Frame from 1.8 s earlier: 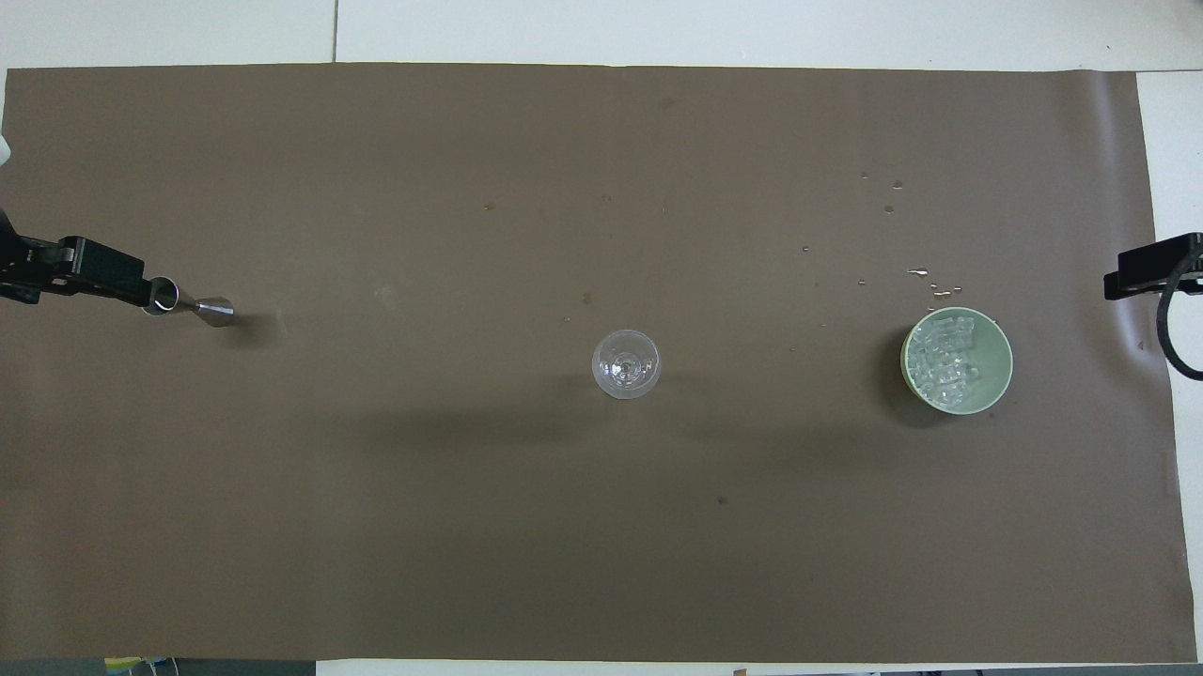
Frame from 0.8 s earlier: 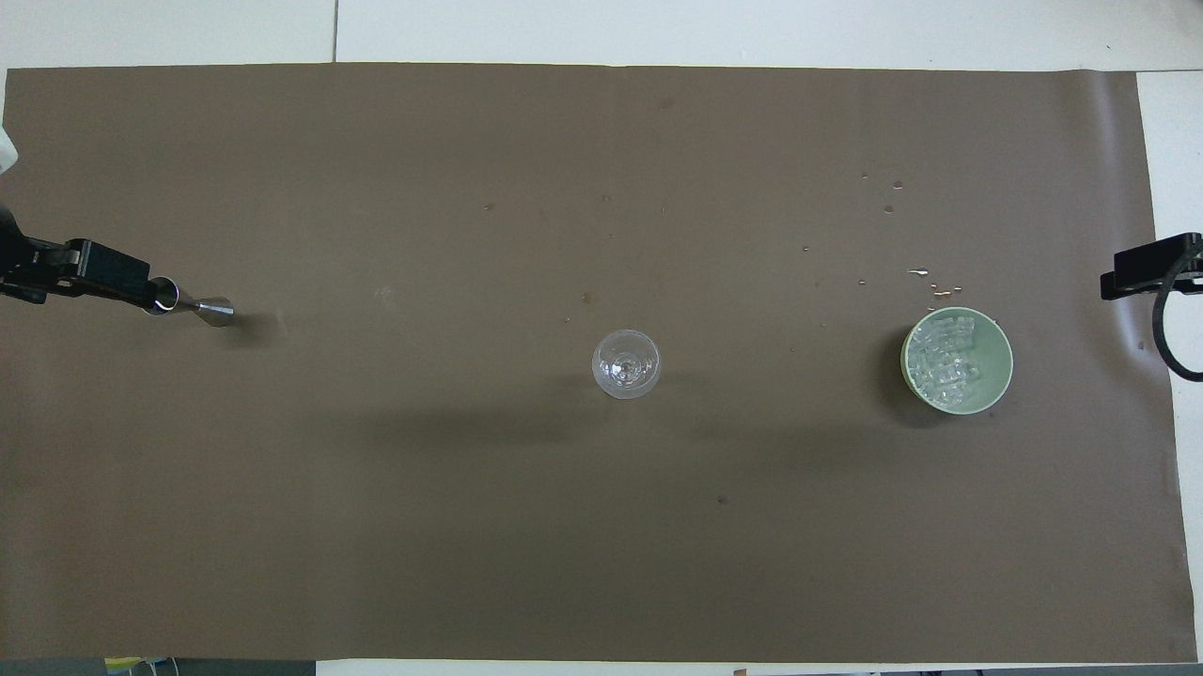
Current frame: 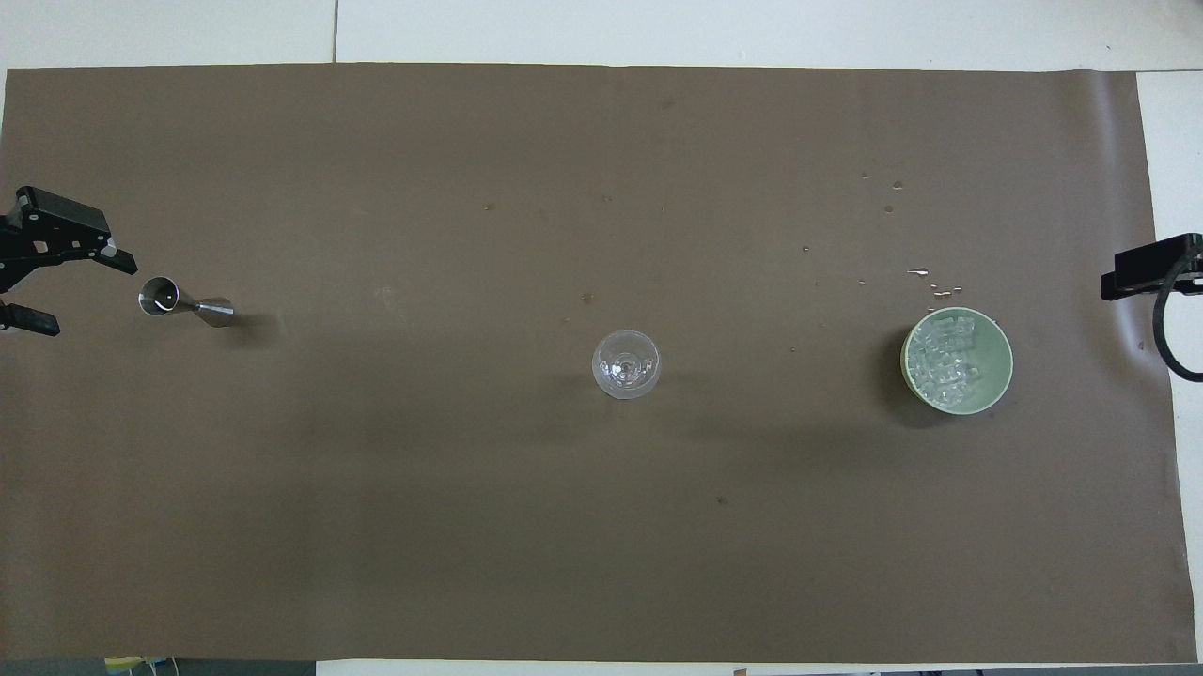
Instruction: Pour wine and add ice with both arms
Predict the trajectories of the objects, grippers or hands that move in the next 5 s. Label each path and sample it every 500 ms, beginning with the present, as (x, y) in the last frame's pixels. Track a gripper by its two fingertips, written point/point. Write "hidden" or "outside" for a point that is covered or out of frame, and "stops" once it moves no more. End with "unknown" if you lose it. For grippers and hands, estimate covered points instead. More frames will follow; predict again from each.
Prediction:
steel jigger: (186, 302) (186, 302) (186, 302) (186, 302) (186, 302) (186, 302) (186, 302) (186, 302) (188, 301) (191, 302) (291, 319)
robot's left gripper: (127, 265)/(55, 323) (111, 208)/(85, 286) (108, 233)/(99, 306) (132, 244)/(137, 310) (158, 270)/(169, 334) (177, 271)/(196, 329) (189, 278)/(206, 330) (193, 282)/(207, 322) (204, 293)/(208, 307) (202, 291)/(205, 308) (321, 313)/(320, 333)
robot's right gripper: outside/(1112, 287) outside/(1112, 287) outside/(1112, 287) outside/(1112, 287) outside/(1112, 287) outside/(1112, 287) outside/(1112, 287) outside/(1110, 289) (1201, 320)/(1097, 314) (1167, 330)/(1069, 328) (1095, 351)/(1013, 360)

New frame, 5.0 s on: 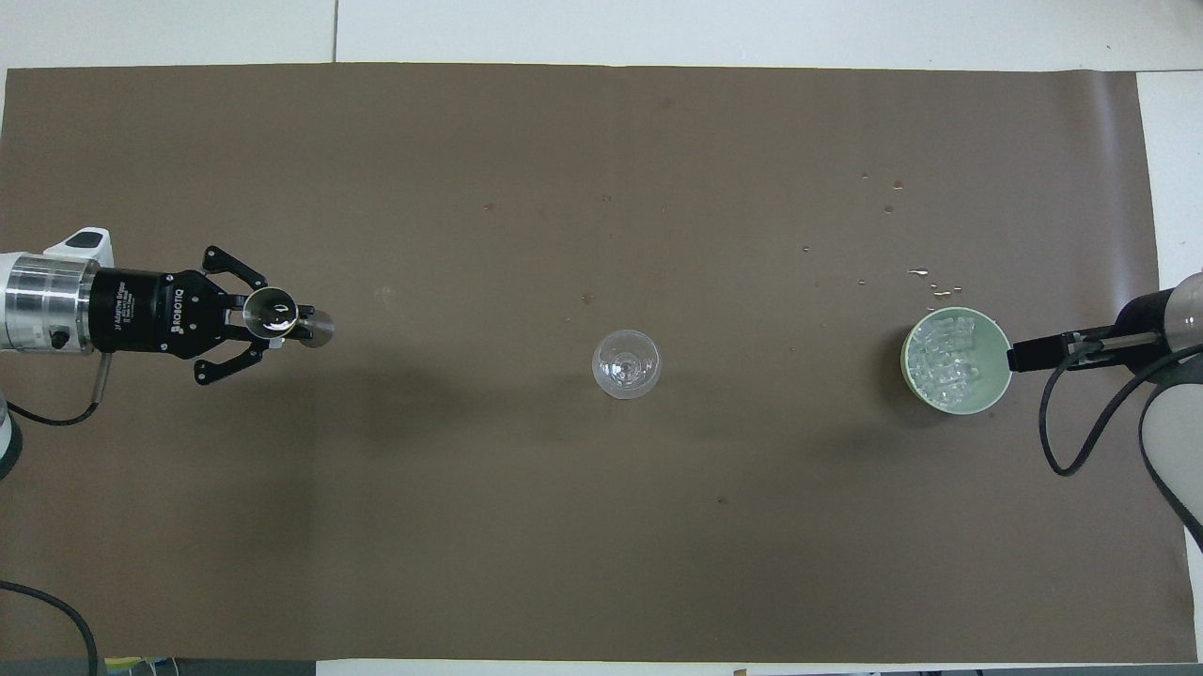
steel jigger: (286, 319) (435, 317) (528, 331) (573, 348) (586, 358) (589, 352) (591, 354) (596, 357) (594, 352) (587, 340) (518, 304)
robot's left gripper: (317, 312)/(315, 332) (452, 318)/(451, 338) (537, 318)/(539, 337) (555, 350)/(555, 369) (556, 341)/(555, 360) (556, 340)/(555, 358) (558, 337)/(554, 355) (560, 333)/(554, 351) (568, 330)/(562, 348) (554, 323)/(552, 342) (504, 283)/(503, 302)
robot's right gripper: (1097, 350)/(1015, 359) (1036, 349)/(979, 361) (995, 351)/(946, 363) (974, 359)/(938, 368) (976, 365)/(943, 373) (978, 369)/(946, 377) (975, 371)/(944, 379) (974, 374)/(944, 381) (972, 372)/(946, 379) (967, 373)/(948, 378) (979, 340)/(960, 345)

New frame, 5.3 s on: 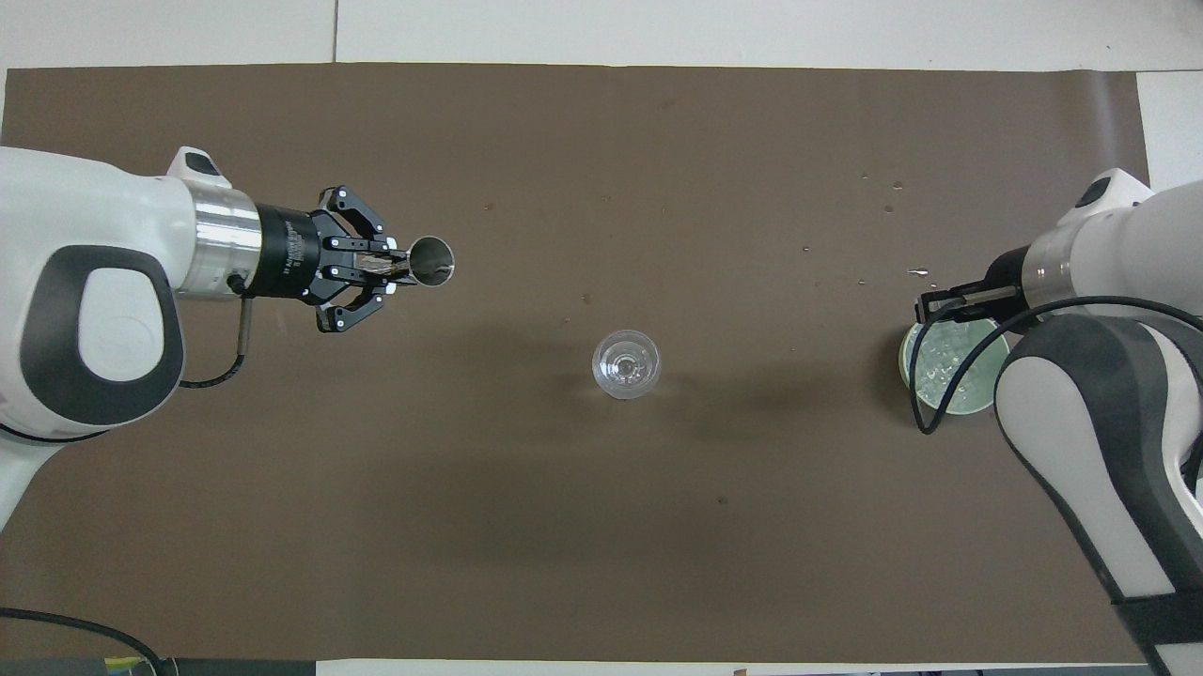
steel jigger: (423, 265) (280, 274) (232, 272) (218, 281) (211, 291) stops
robot's left gripper: (409, 257)/(409, 276) (289, 269)/(292, 286) (245, 264)/(250, 278) (236, 276)/(241, 289) (214, 276)/(225, 306) (174, 283)/(179, 351) (115, 273)/(87, 343) (97, 254)/(39, 311) (121, 266)/(36, 294) (139, 275)/(42, 287) (128, 312)/(24, 322)
robot's right gripper: (945, 310)/(923, 313) (717, 310)/(690, 306) (630, 336)/(605, 331) (644, 355)/(620, 350) (642, 366)/(617, 361) (654, 372)/(610, 363) (780, 336)/(699, 316) (1014, 317)/(922, 302) (1177, 321)/(1076, 309) outside/(1150, 315) outside/(1138, 306)

